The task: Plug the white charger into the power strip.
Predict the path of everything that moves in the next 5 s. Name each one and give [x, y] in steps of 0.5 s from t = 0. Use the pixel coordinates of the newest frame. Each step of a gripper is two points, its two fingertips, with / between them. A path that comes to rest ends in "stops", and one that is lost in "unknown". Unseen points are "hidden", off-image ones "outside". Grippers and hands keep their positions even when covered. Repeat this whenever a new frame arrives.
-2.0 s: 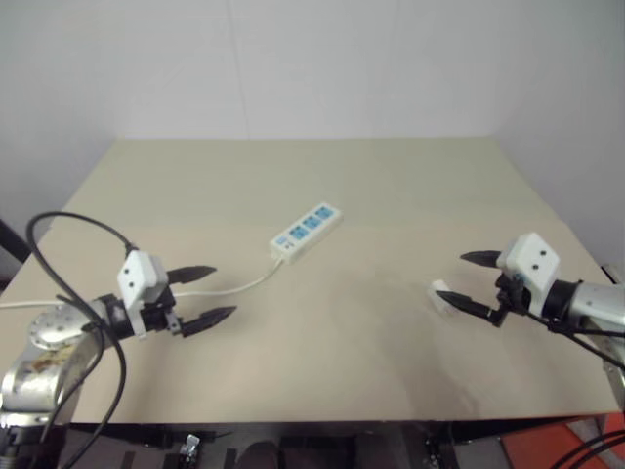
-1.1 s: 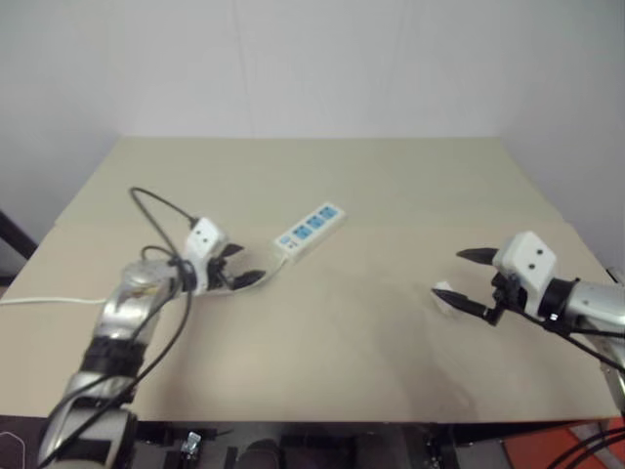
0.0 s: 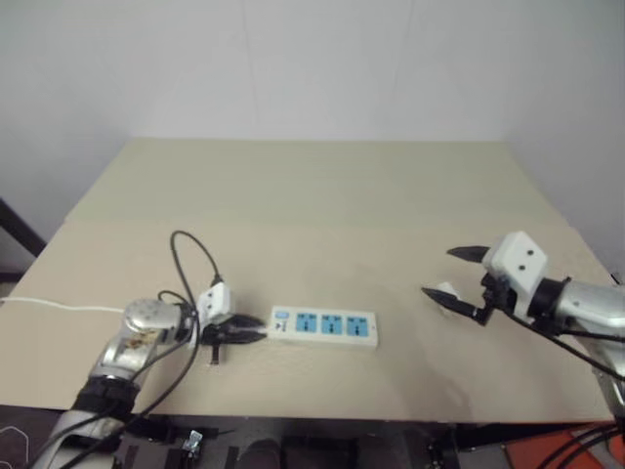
white power strip with blue sockets: [323, 327] [325, 327] [322, 328] [326, 327] [338, 327] [348, 327] [358, 327] [358, 327] [356, 326] [355, 326] [351, 324]
white charger: [448, 299] [448, 298] [443, 297] [446, 298] [449, 300] [448, 299] [446, 299] [445, 299] [444, 299] [406, 256] [366, 262]
left gripper: [266, 323]/[268, 335] [252, 300]/[253, 343] [296, 310]/[297, 353] [298, 309]/[300, 350] [308, 308]/[311, 346] [317, 308]/[321, 346] [327, 307]/[330, 345] [326, 307]/[330, 345] [325, 308]/[329, 345] [324, 307]/[328, 344] [320, 307]/[324, 343]
right gripper: [445, 252]/[420, 288] [446, 258]/[422, 295] [448, 253]/[423, 290] [445, 251]/[420, 289] [444, 256]/[423, 287] [443, 265]/[426, 285] [441, 274]/[430, 283] [438, 282]/[425, 292] [438, 289]/[423, 300] [394, 246]/[387, 254] [354, 249]/[349, 261]

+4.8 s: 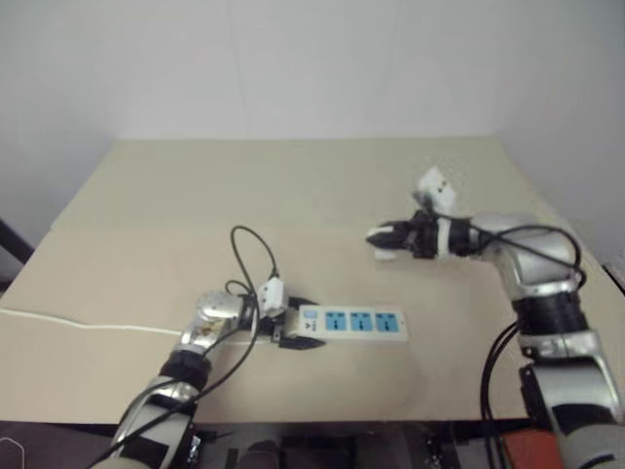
white power strip with blue sockets: [353, 324] [348, 323] [347, 324] [347, 324] [347, 324] [345, 324] [340, 325] [338, 326] stops
white charger: [384, 243] [340, 291] [328, 296] [326, 300] [325, 303] [325, 306] [322, 308] [321, 310] stops
left gripper: [322, 307]/[326, 343] [316, 307]/[321, 343] [315, 308]/[321, 344] [315, 308]/[321, 344] [314, 308]/[320, 344] [314, 308]/[320, 345] [309, 309]/[315, 346] [307, 310]/[313, 347] stops
right gripper: [371, 230]/[365, 239] [329, 278]/[324, 293] [317, 281]/[312, 298] [316, 285]/[311, 302] [315, 288]/[311, 306] [315, 292]/[311, 309] [311, 295]/[307, 311] stops

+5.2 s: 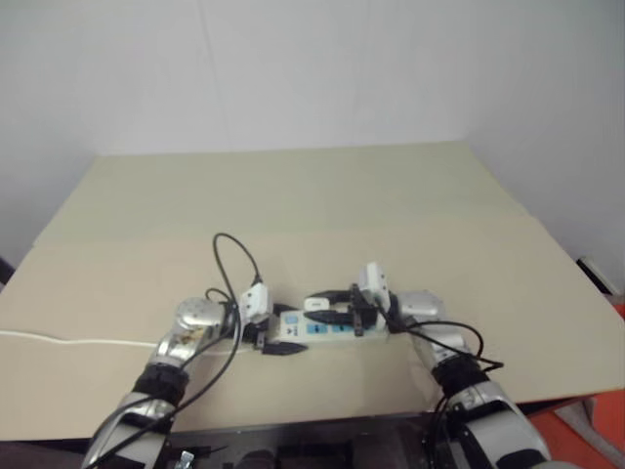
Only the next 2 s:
white power strip with blue sockets: [334, 326] [333, 328] [347, 328] stops
white charger: [316, 311] [317, 314] [332, 312] stops
left gripper: [303, 311]/[308, 348] [302, 313]/[308, 350] [300, 307]/[301, 348] [243, 282]/[250, 325] [220, 290]/[232, 333]
right gripper: [307, 297]/[303, 314] [306, 293]/[304, 332] [337, 291]/[334, 327] [421, 277]/[408, 315] [446, 284]/[428, 320]

